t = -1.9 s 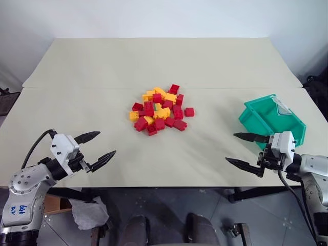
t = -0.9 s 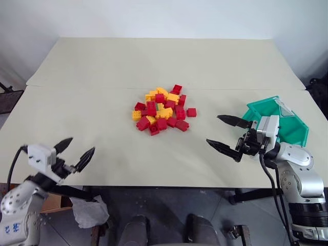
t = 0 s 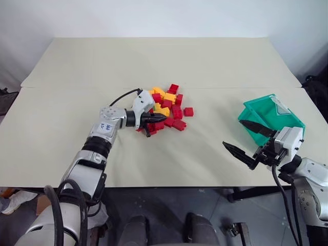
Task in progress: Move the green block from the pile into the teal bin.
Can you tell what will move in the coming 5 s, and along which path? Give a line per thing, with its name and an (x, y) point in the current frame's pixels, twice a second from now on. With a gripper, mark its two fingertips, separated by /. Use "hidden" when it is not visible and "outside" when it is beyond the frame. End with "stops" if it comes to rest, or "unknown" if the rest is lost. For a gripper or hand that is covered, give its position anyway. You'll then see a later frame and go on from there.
red block: (148, 107) (139, 99) (134, 99) (134, 99) (133, 99) (137, 98) hidden hidden hidden hidden hidden
red block: (159, 124) (159, 124) (164, 131) (167, 134) (169, 138) (173, 140) (173, 140) (173, 140) (172, 140) stops
red block: (179, 125) (180, 125) (184, 128) (184, 128) (184, 128) (187, 128) (187, 128) (187, 128) (186, 128) stops
left gripper: (166, 116)/(167, 118) (149, 98)/(148, 100) (160, 114)/(161, 116) (140, 114)/(145, 121) (119, 114)/(129, 126) (123, 105)/(134, 121) (137, 103)/(144, 115) (151, 101)/(154, 109) (152, 102)/(156, 110) (148, 101)/(156, 112) (146, 101)/(155, 111)
right gripper: (239, 121)/(222, 142) (244, 119)/(224, 139) (238, 118)/(219, 139) (232, 117)/(215, 138) (226, 115)/(211, 136) (224, 114)/(209, 136) (227, 117)/(211, 138) (231, 119)/(213, 139) (231, 116)/(213, 136) (231, 113)/(212, 134) (231, 112)/(212, 133)

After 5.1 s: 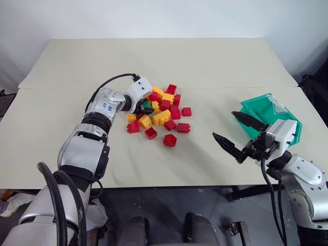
green block: (147, 106) (172, 110) (204, 137) (215, 143) (215, 143) (214, 143) (211, 143) (210, 143) (219, 133) (270, 102) (282, 117)
left gripper: (146, 100)/(154, 110) (176, 103)/(177, 116) (212, 132)/(209, 146) (225, 130)/(221, 152) (158, 105)/(161, 129) (126, 127)/(133, 149) (128, 134)/(137, 157) (136, 138)/(144, 161) (141, 134)/(150, 158) (152, 119)/(163, 143) (149, 121)/(160, 144)
right gripper: (232, 112)/(212, 133) (244, 117)/(223, 137) (262, 129)/(238, 147) (266, 133)/(241, 151) (280, 141)/(256, 158) (251, 130)/(235, 150) (221, 129)/(217, 150) (210, 132)/(213, 152) (221, 127)/(220, 139) (275, 101)/(264, 110) (290, 112)/(274, 122)

